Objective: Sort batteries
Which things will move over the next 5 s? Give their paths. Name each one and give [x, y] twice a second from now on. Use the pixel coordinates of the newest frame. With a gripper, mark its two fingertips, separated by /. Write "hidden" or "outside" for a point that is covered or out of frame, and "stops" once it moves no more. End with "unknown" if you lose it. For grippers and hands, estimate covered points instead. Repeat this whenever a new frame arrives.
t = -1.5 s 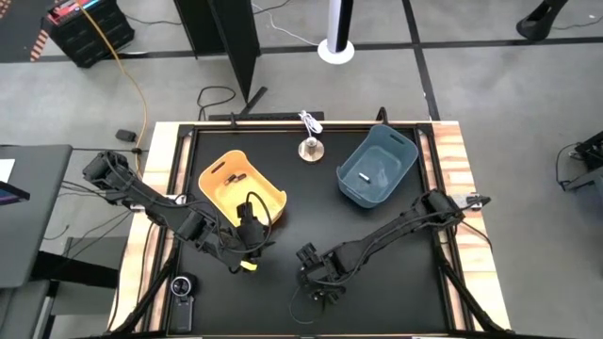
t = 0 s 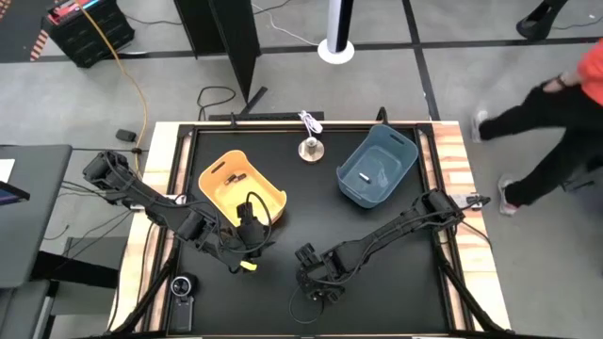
right gripper: [302, 273]/[310, 282] [303, 273]/[310, 283] [303, 274]/[310, 283] [303, 274]/[310, 283] [304, 274]/[310, 283] [305, 274]/[311, 283] [305, 274]/[312, 282] [306, 275]/[311, 282] [307, 277]/[310, 281] [308, 276]/[311, 280] [311, 252]/[314, 256]

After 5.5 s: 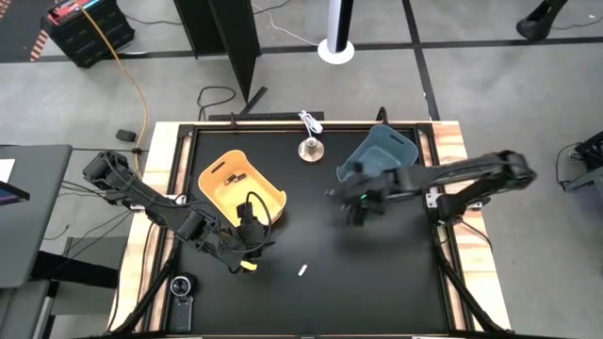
right gripper: [326, 192]/[327, 196] [353, 170]/[354, 175] [353, 167]/[352, 178] [328, 220]/[332, 237] [307, 256]/[315, 271] [302, 263]/[310, 275] [301, 265]/[309, 274] [300, 266]/[307, 273] [301, 265]/[306, 269] [305, 252]/[309, 255] [328, 211]/[330, 214]

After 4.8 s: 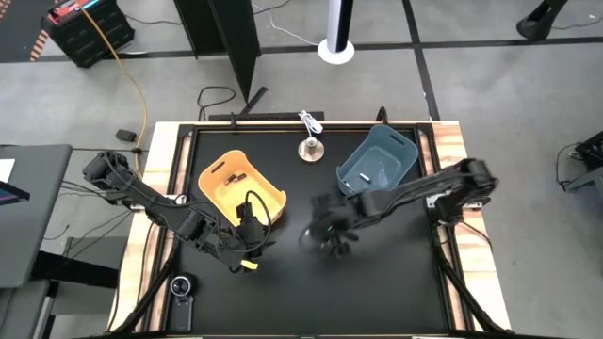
left gripper: [275, 242]/[270, 232] [276, 241]/[270, 231] [277, 239]/[271, 230] [278, 241]/[274, 232] [280, 249]/[281, 243] [264, 231]/[264, 228] [247, 214]/[247, 213] [249, 209]/[249, 208] [247, 207]/[247, 206] [241, 204]/[241, 203] [236, 203]/[236, 202]
right gripper: [311, 234]/[314, 237] [353, 176]/[354, 180] [358, 172]/[359, 182] [357, 182]/[356, 192] [360, 218]/[360, 222] [370, 216]/[370, 219] [381, 214]/[381, 215] [376, 205]/[376, 206] [373, 199]/[373, 200] stops

